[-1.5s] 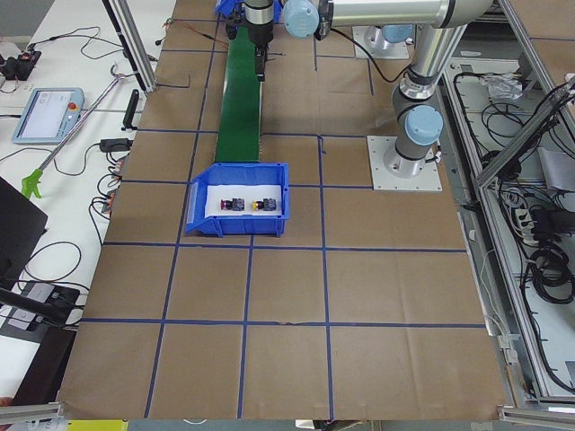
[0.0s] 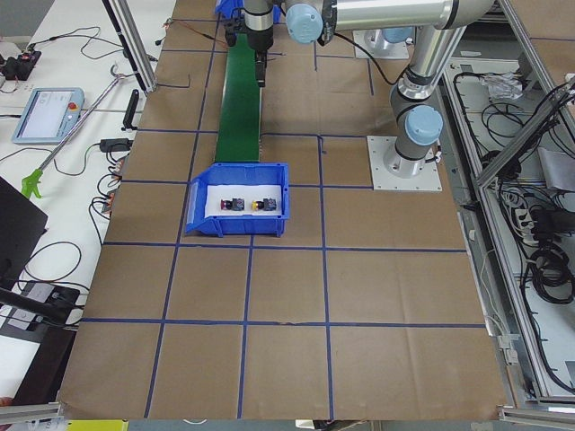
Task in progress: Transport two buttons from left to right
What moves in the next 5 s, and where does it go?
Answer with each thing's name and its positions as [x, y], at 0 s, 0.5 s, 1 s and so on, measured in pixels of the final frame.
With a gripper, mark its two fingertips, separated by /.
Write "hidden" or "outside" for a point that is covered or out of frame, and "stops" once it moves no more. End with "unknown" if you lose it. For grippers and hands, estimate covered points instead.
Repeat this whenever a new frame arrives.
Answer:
yellow push button: [264, 205] [264, 205] [264, 205] [264, 205] [264, 205] [264, 205] [264, 205] [264, 205] [264, 205] [257, 195] [244, 178]
robot's left gripper: [262, 86]/[263, 68] [259, 113]/[260, 92] [262, 158]/[264, 134] [257, 189]/[259, 164] [255, 201]/[257, 177] [256, 208]/[259, 185] [261, 213]/[263, 191] [264, 217]/[265, 195] [264, 213]/[265, 201] [260, 209]/[261, 199] [247, 195]/[248, 185]

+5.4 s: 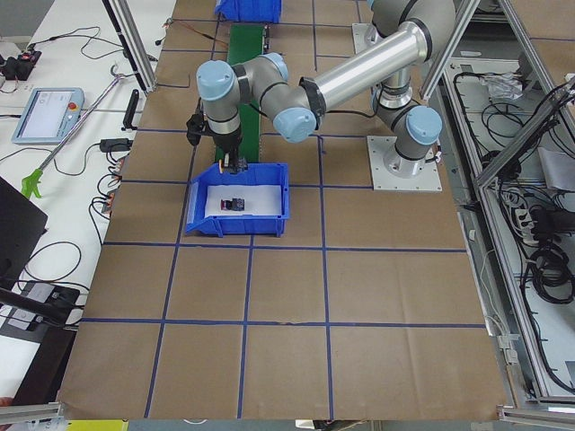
yellow push button: [234, 165] [229, 133] [228, 121] [232, 126] [234, 130] [234, 132] [235, 130] [236, 125] [236, 121] [236, 118] hidden
robot's left gripper: [234, 172]/[236, 161] [226, 135]/[229, 126] [230, 121]/[232, 113] [234, 130]/[237, 122] [235, 138]/[237, 130] [234, 139]/[237, 130] [226, 133]/[233, 115] [222, 107]/[229, 89] [220, 111]/[226, 91] [219, 144]/[225, 122] [225, 179]/[231, 154]

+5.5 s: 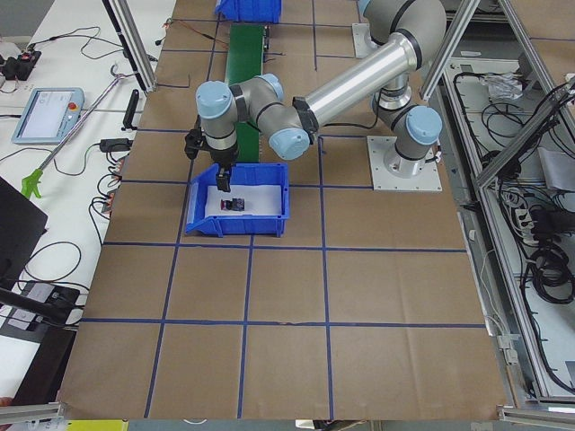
yellow push button: hidden hidden hidden [238, 98] [239, 94] [239, 91] [239, 87] [240, 84] [240, 82] hidden hidden
red push button: [233, 205] [233, 205] [233, 205] [233, 204] [231, 201] [230, 197] [230, 176] [230, 151] [231, 136] [233, 135] [235, 134]
robot's left gripper: [228, 190]/[233, 167] [228, 201]/[233, 178] [231, 210]/[236, 188] [230, 215]/[234, 193] [230, 213]/[233, 197] [228, 204]/[230, 195] [229, 186]/[232, 176] [229, 164]/[231, 154] [231, 129]/[232, 120] [236, 122]/[237, 114] [234, 137]/[236, 130]

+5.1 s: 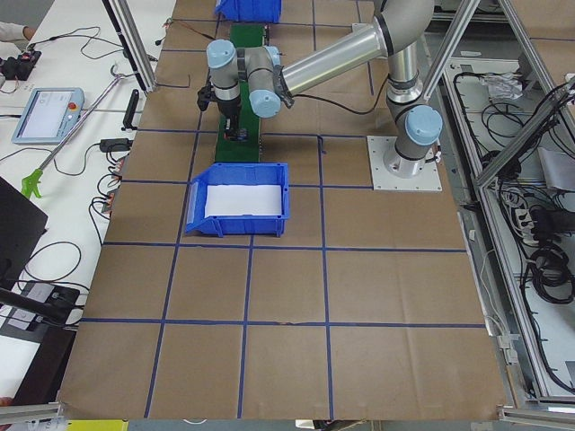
yellow push button: hidden hidden hidden hidden hidden hidden hidden [243, 47] [243, 44] [243, 40] [240, 34]
red push button: [235, 134] [235, 137] [235, 139] [236, 134] [236, 130] [237, 125] [237, 121] [237, 116] [238, 112] [238, 107] [239, 103]
robot's left gripper: [234, 139]/[236, 132] [236, 145]/[238, 137] [232, 145]/[235, 133] [228, 136]/[232, 119] [233, 108]/[238, 91] [252, 87]/[257, 69] [258, 82]/[262, 64] [261, 79]/[263, 61] stops
robot's right gripper: outside [265, 7]/outside [259, 12]/outside [258, 13]/[259, 0] [257, 16]/[258, 4] [255, 16]/[256, 4] [247, 17]/[249, 5] [247, 29]/[249, 17] [247, 40]/[249, 28] [246, 46]/[249, 34] [243, 42]/[244, 36]

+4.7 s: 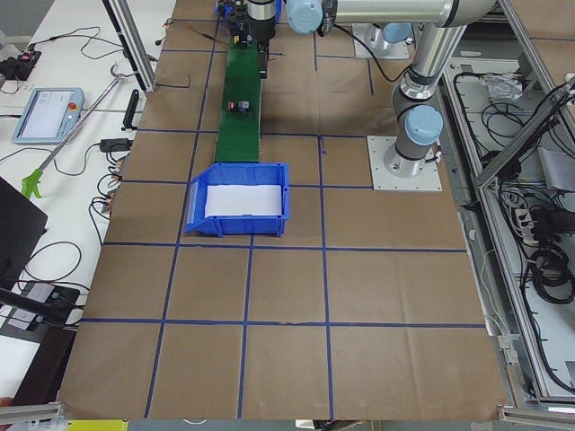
red push button: [238, 106] [239, 102] [239, 98] [239, 94] [240, 90] [240, 87] [240, 82] [241, 79] [241, 75] [241, 71] [242, 68]
robot's right gripper: [245, 46]/[248, 35] [241, 38]/[242, 32] [238, 5]/outside outside outside outside [270, 3]/outside [268, 2]/outside outside outside [226, 3]/outside

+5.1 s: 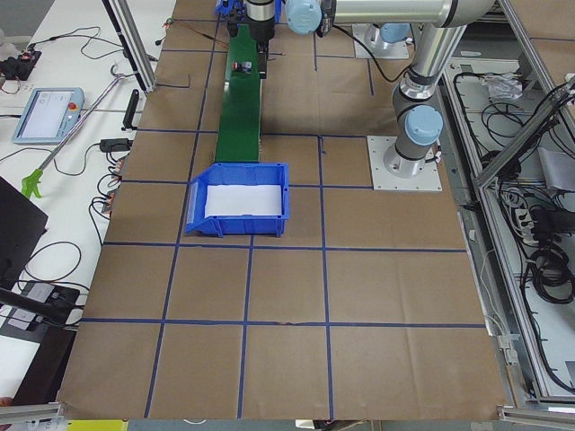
red push button: [242, 67] [242, 64] [242, 60] [243, 56] [243, 53] [243, 50] [243, 48] hidden hidden hidden hidden
robot's right gripper: [225, 7]/outside [222, 25]/[225, 12] [229, 32]/[233, 19] [236, 38]/[240, 27] [237, 40]/[241, 29] [237, 44]/[241, 33] [239, 50]/[243, 40] [244, 53]/[247, 42] [245, 45]/[246, 40] [238, 10]/[239, 5] outside

